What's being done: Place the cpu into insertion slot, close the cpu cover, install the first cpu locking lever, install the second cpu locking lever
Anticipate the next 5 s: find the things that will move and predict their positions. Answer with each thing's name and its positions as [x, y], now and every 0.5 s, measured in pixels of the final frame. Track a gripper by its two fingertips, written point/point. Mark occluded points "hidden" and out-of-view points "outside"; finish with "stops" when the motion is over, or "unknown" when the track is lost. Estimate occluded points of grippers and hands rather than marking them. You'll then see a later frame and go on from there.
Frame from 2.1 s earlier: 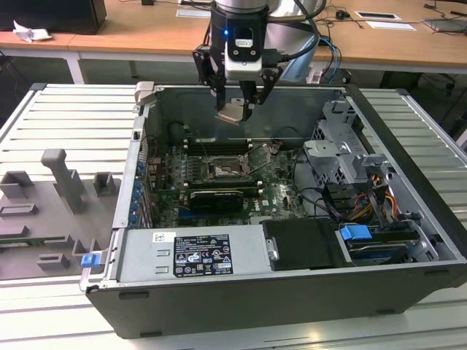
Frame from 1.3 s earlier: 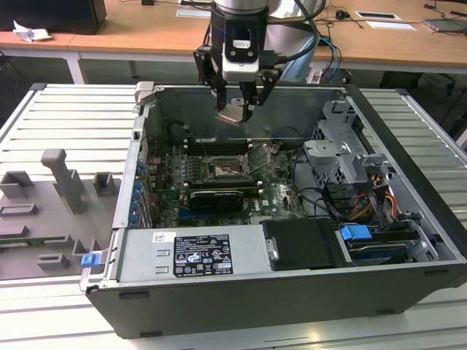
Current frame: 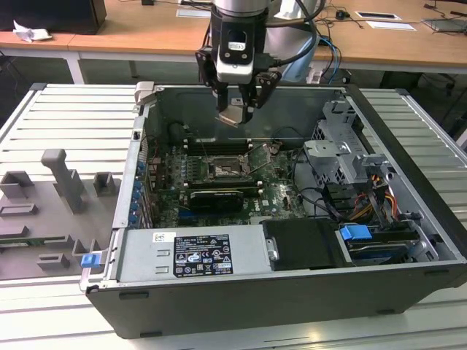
gripper: [245, 124]/[224, 114] [245, 125]/[225, 114] [245, 126]/[225, 115] [245, 127]/[226, 115] [244, 127]/[227, 115] [244, 128]/[228, 116] [244, 130]/[228, 117] [244, 130]/[229, 117] stops

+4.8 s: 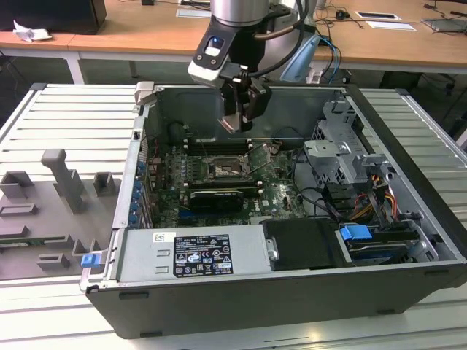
silver cpu chip: [234, 123] [234, 124] [234, 125] [234, 125] [234, 126] [235, 127] [235, 128] [235, 128] [235, 130] stops
gripper: [244, 133]/[230, 119] [243, 134]/[231, 120] [243, 134]/[231, 120] [243, 135]/[232, 121] [243, 136]/[232, 121] [242, 137]/[232, 122] [242, 138]/[233, 123] [242, 139]/[233, 124] [241, 142]/[233, 127] stops

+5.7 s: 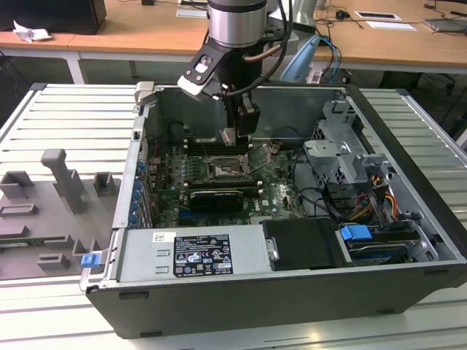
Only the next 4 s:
silver cpu chip: [234, 136] [234, 137] [234, 139] [234, 140] [233, 141] [233, 143] [233, 149] [231, 153] [229, 156]
gripper: [240, 147]/[233, 132] [240, 148]/[233, 133] [240, 149]/[233, 134] [240, 150]/[233, 134] [239, 151]/[233, 136] [239, 154]/[233, 138] [238, 159]/[233, 144] [236, 164]/[233, 149] [232, 167]/[229, 151]

